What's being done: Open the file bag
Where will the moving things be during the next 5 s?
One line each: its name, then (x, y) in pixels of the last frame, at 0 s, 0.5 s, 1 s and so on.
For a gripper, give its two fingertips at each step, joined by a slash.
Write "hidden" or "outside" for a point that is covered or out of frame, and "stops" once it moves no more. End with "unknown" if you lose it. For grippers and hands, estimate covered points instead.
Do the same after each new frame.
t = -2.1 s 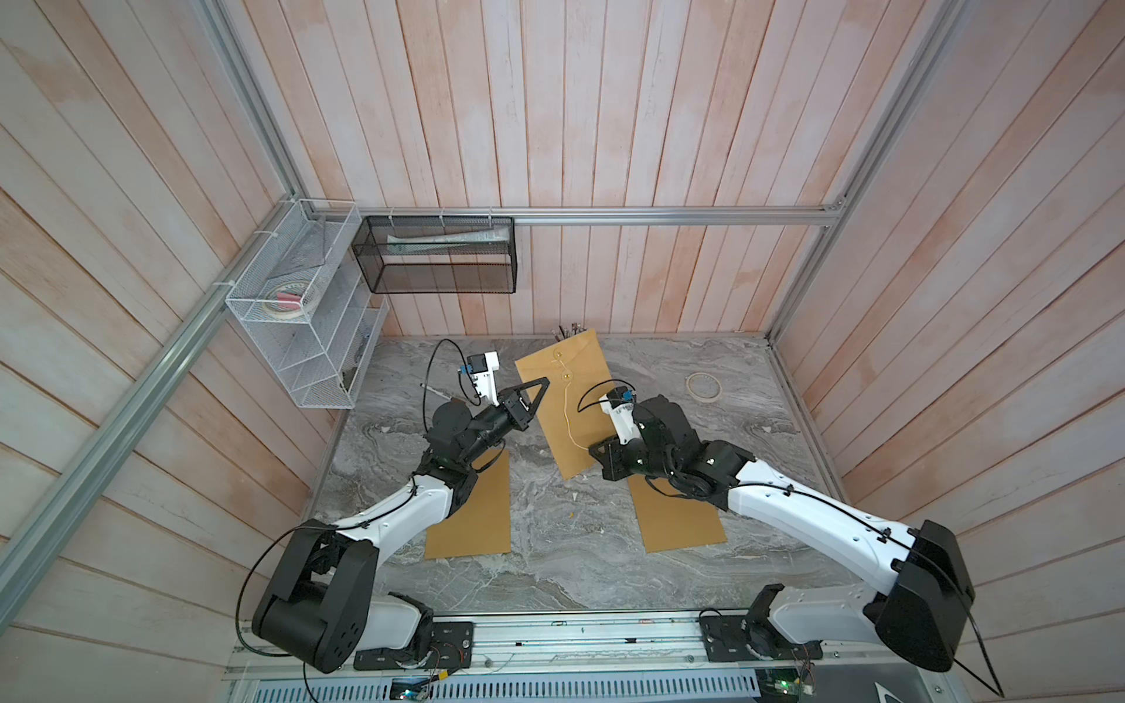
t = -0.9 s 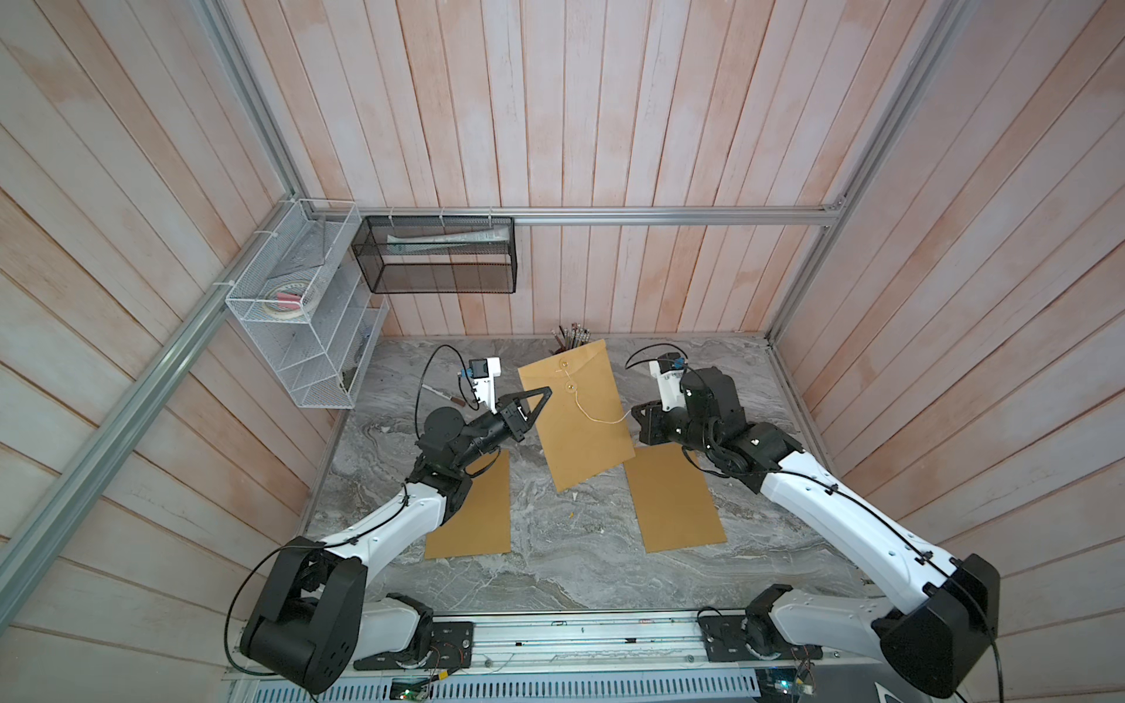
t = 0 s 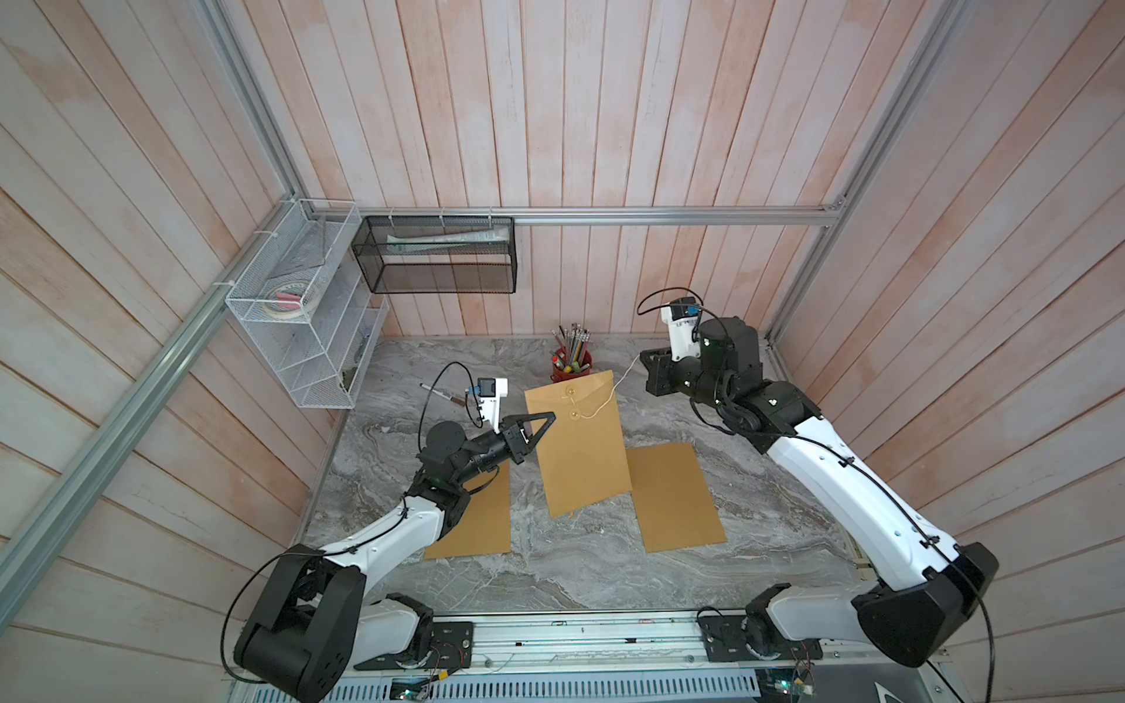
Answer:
robot's right gripper: (641, 356)/(642, 356) (617, 344)/(618, 344) (582, 328)/(582, 328) (549, 334)/(549, 334) (604, 382)/(610, 380) (598, 394)/(605, 392) (592, 394)/(600, 393) (592, 395)/(600, 394) (598, 396)/(606, 395) (596, 403)/(603, 402) (595, 406)/(596, 406)

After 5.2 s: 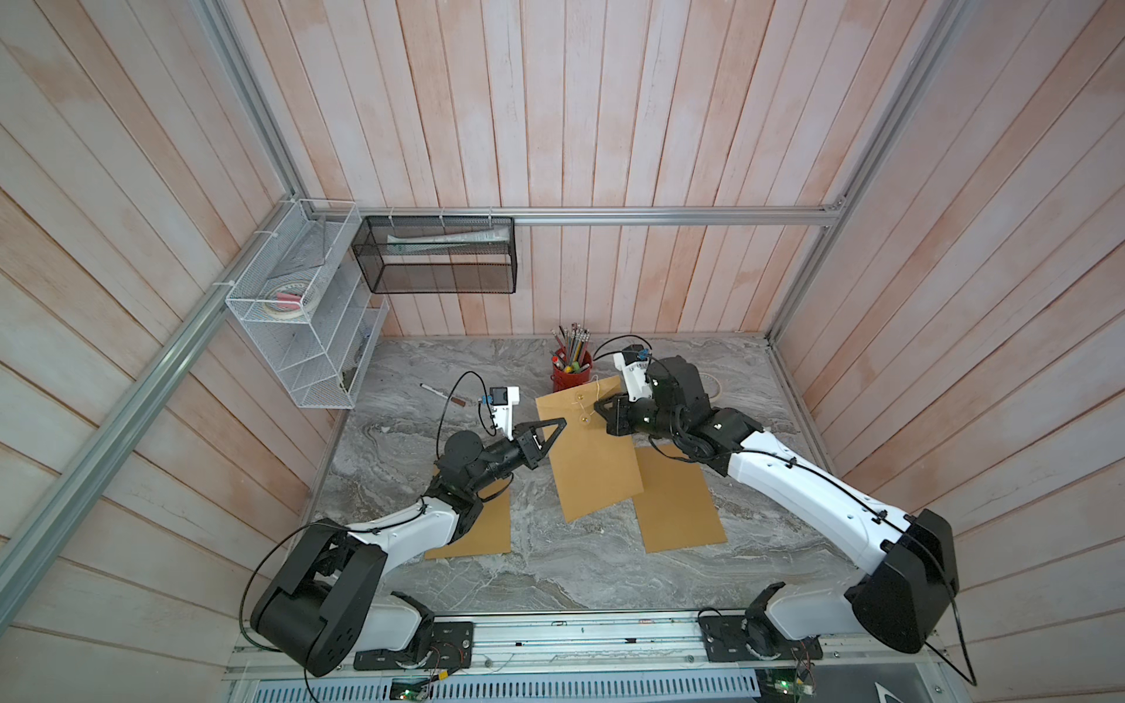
brown kraft file bag: (591, 448) (591, 448) (591, 446) (582, 432) (577, 418) (577, 426) (578, 433) (580, 440) (586, 445) (592, 450) (600, 454)
robot's left gripper: (564, 422)/(564, 422) (564, 420)/(564, 420) (564, 420)/(564, 420) (552, 405)/(552, 405) (545, 398)/(545, 398) (543, 402)/(544, 402) (548, 410)/(549, 410) (557, 412)/(557, 412) (559, 415)/(560, 415) (570, 421)/(570, 421) (576, 428)/(576, 428)
robot's right gripper: (595, 406)/(595, 405) (585, 398)/(585, 398) (572, 402)/(572, 402) (572, 410)/(572, 410) (578, 415)/(579, 415) (604, 403)/(604, 403) (613, 397)/(618, 396) (656, 392)/(671, 392) (641, 402)/(653, 401) (626, 406)/(636, 405) (622, 401)/(630, 398)

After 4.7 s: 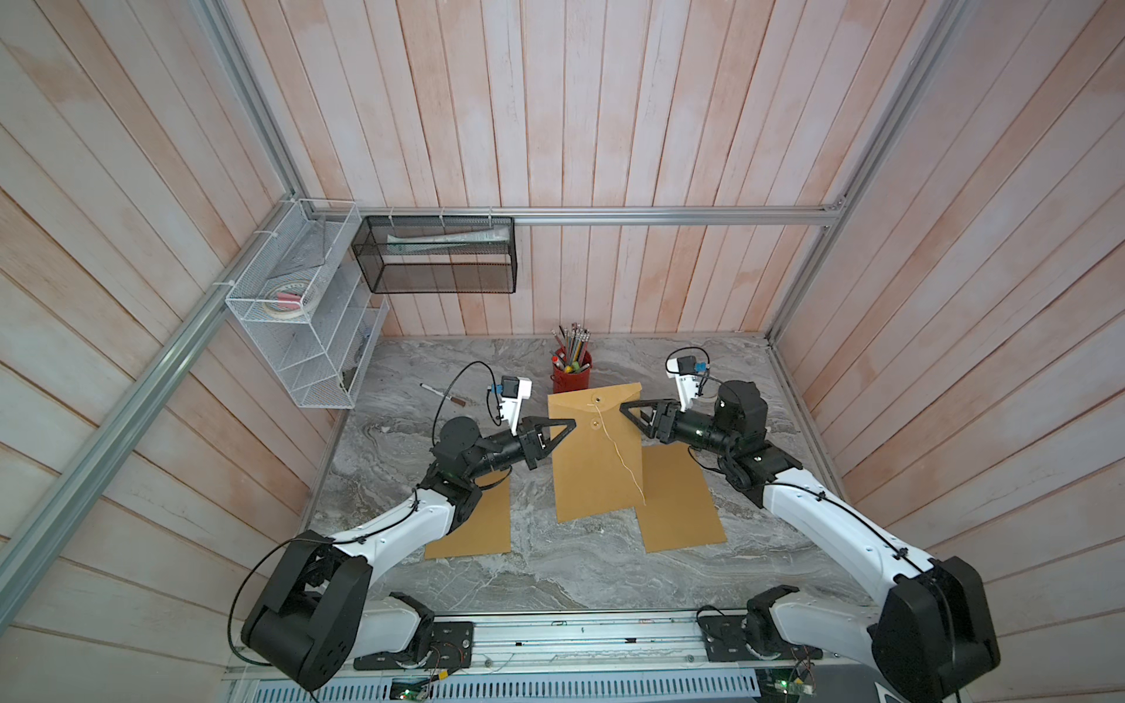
brown kraft file bag: (598, 452) (601, 456) (603, 460) (603, 456) (601, 457) (597, 465) (592, 460) (595, 459) (598, 457) (600, 474) (597, 488)
robot's left gripper: (574, 423)/(575, 424) (577, 428)/(577, 428) (578, 430)/(578, 430) (577, 432)/(578, 432) (575, 421)/(579, 426) (572, 405)/(573, 406) (567, 400)/(567, 401) (560, 399)/(560, 399) (544, 402)/(549, 404) (516, 411)/(525, 413) (511, 421)/(521, 422)
robot's right gripper: (622, 407)/(631, 405) (621, 401)/(629, 397) (621, 398)/(626, 394) (622, 395)/(622, 395) (620, 396)/(620, 396) (613, 404)/(613, 403) (611, 409)/(614, 406) (611, 430)/(611, 429) (619, 428)/(619, 428) (621, 439)/(621, 439) (615, 458)/(615, 458)

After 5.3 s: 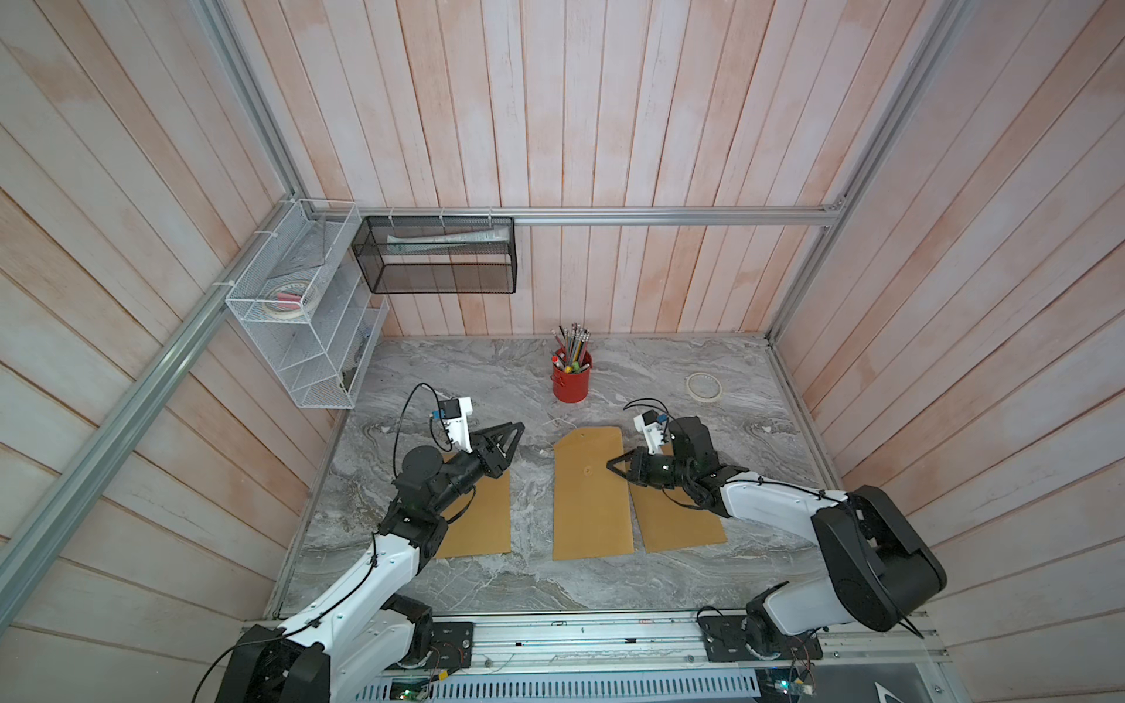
robot's left gripper: (512, 425)/(522, 426) (512, 425)/(522, 425) (512, 425)/(522, 426) (511, 427)/(522, 428) (511, 427)/(522, 428) (511, 429)/(521, 430) (516, 436)/(528, 435) (578, 453)/(599, 455) (601, 468)/(631, 470) (610, 474)/(641, 474) (616, 476)/(645, 475)
robot's right gripper: (608, 465)/(608, 465) (599, 460)/(599, 461) (597, 460)/(597, 460) (593, 465)/(593, 465) (593, 465)/(600, 468) (599, 467)/(612, 471) (621, 453)/(637, 458) (674, 443)/(692, 451) (697, 462)/(716, 473) stops

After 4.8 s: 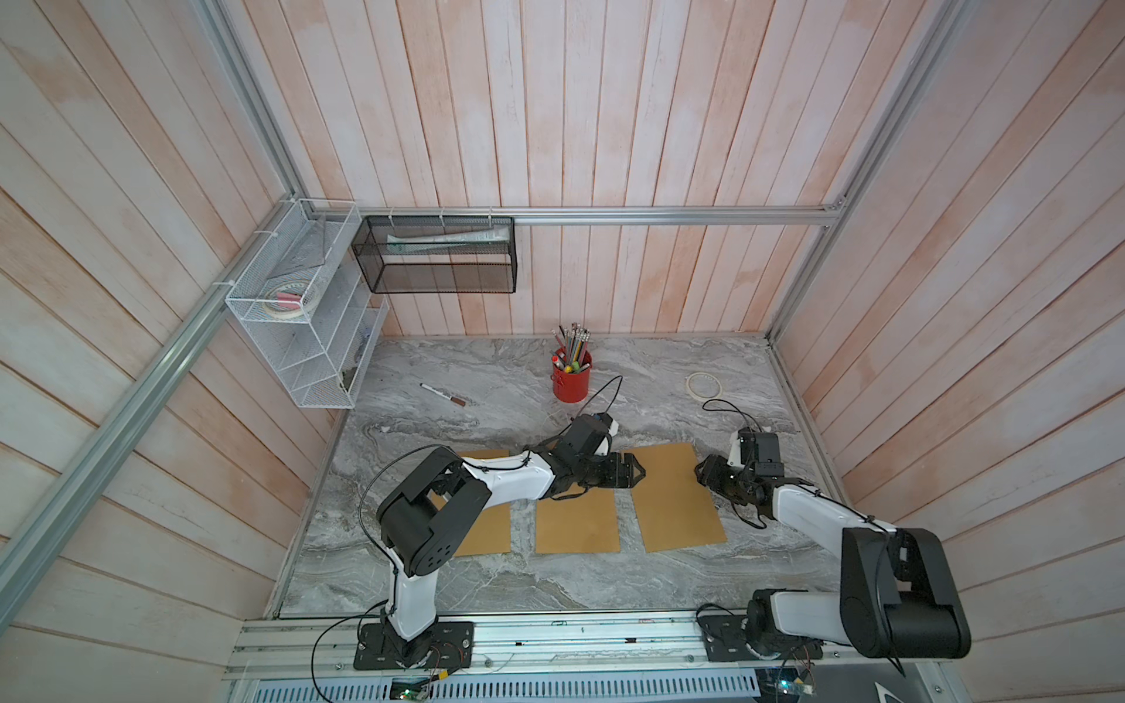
robot's left gripper: (614, 475)/(645, 475) (620, 475)/(647, 474) (622, 478)/(646, 476) (627, 475)/(650, 473) (634, 474)/(656, 471) (633, 473)/(655, 469) (628, 475)/(651, 471) (631, 475)/(654, 471) (633, 470)/(655, 464) (653, 463)/(668, 459) (660, 462)/(660, 461)

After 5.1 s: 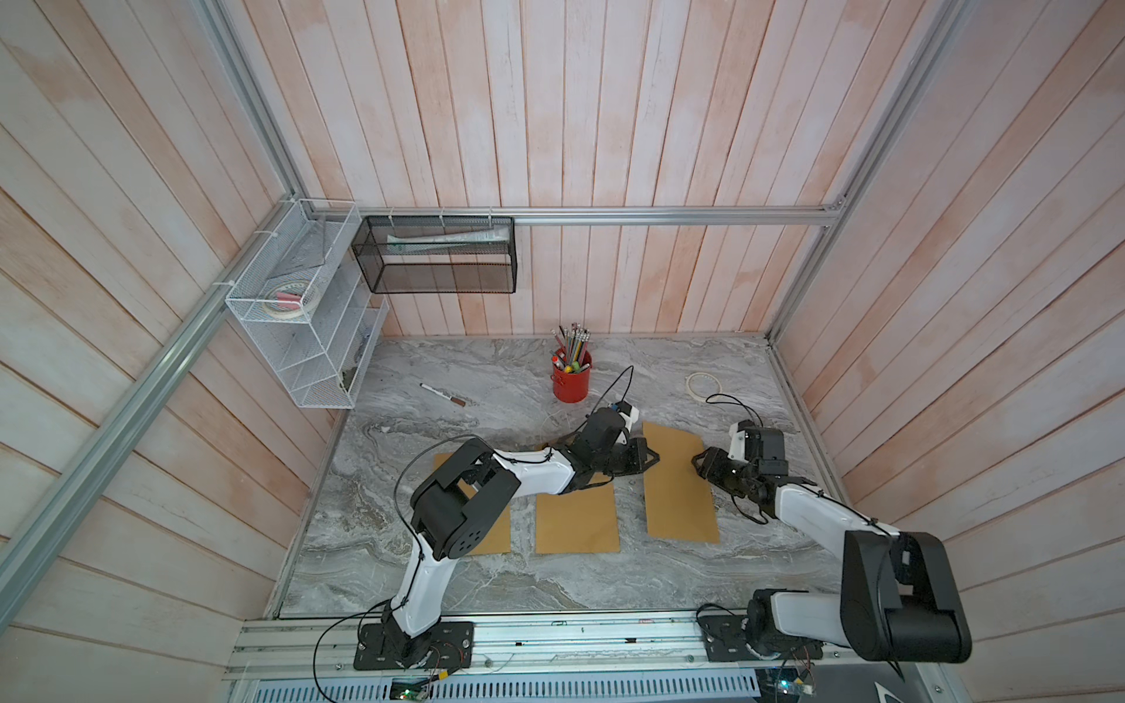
brown kraft file bag: (678, 482) (657, 445) (634, 431) (620, 427) (613, 424) (606, 421) (600, 416) (594, 411) (571, 402) (561, 394) (557, 388)
robot's left gripper: (658, 458)/(658, 458) (637, 421)/(637, 421) (604, 411)/(604, 411) (592, 410)/(592, 410) (587, 409)/(587, 409) (578, 404)/(578, 404) (566, 405)/(572, 405) (536, 404)/(560, 400) (541, 382)/(573, 379) (553, 375)/(583, 372) (557, 372)/(580, 370)
robot's right gripper: (694, 460)/(710, 470) (703, 429)/(719, 437) (675, 426)/(687, 428) (669, 424)/(681, 425) (655, 427)/(665, 426) (638, 438)/(645, 436) (636, 440)/(636, 439) (626, 434)/(626, 434) (597, 426)/(597, 426) (579, 419)/(580, 419) (576, 416)/(577, 416)

